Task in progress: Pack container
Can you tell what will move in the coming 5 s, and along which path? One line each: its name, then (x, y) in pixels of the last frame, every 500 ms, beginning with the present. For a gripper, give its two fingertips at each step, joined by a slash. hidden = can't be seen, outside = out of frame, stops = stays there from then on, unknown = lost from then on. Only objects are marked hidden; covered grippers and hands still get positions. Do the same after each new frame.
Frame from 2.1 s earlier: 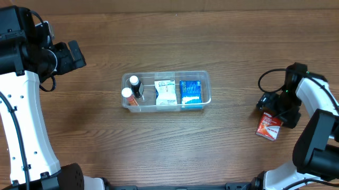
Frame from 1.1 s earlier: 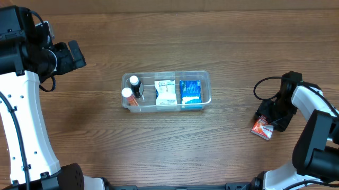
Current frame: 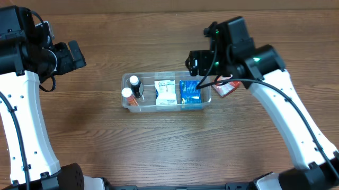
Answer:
red and white medicine box: (227, 84) (229, 83) (229, 83) (229, 83) (229, 83) (229, 83) (229, 84) (229, 85) (229, 86) (231, 73) (206, 80)
robot's right gripper: (187, 64)/(210, 63) (190, 65)/(217, 64) (224, 34)/(249, 46) (219, 68)/(238, 83) (222, 72)/(240, 87) (223, 74)/(240, 89) (222, 77)/(240, 92) (223, 80)/(238, 92) (225, 82)/(236, 91) (228, 68)/(241, 77) (192, 75)/(208, 77)

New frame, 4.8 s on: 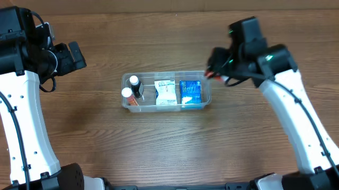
red and white medicine box: (217, 73) (194, 89) (193, 94) stops
robot's left gripper: (54, 72)/(84, 59) (54, 73)/(84, 60) (54, 73)/(84, 60) (54, 73)/(84, 60) (54, 73)/(84, 60) (74, 61)/(104, 55) (84, 73)/(113, 69) (82, 77)/(112, 77) (85, 111)/(117, 117) (90, 118)/(120, 123) (90, 118)/(120, 123)
robot's right gripper: (206, 64)/(224, 68) (186, 87)/(202, 87) (183, 94)/(202, 94) (184, 82)/(208, 82) (218, 68)/(247, 76) (233, 45)/(262, 51) (228, 56)/(256, 58) (241, 65)/(271, 68) (239, 112)/(266, 116) (238, 114)/(264, 118) (238, 112)/(265, 114)

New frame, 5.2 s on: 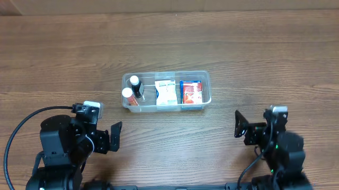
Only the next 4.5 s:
robot's left gripper: (90, 118)/(120, 124) (90, 118)/(120, 124) (90, 118)/(120, 124) (90, 118)/(120, 124) (93, 123)/(124, 132) (93, 107)/(124, 114) (89, 111)/(119, 114) stops

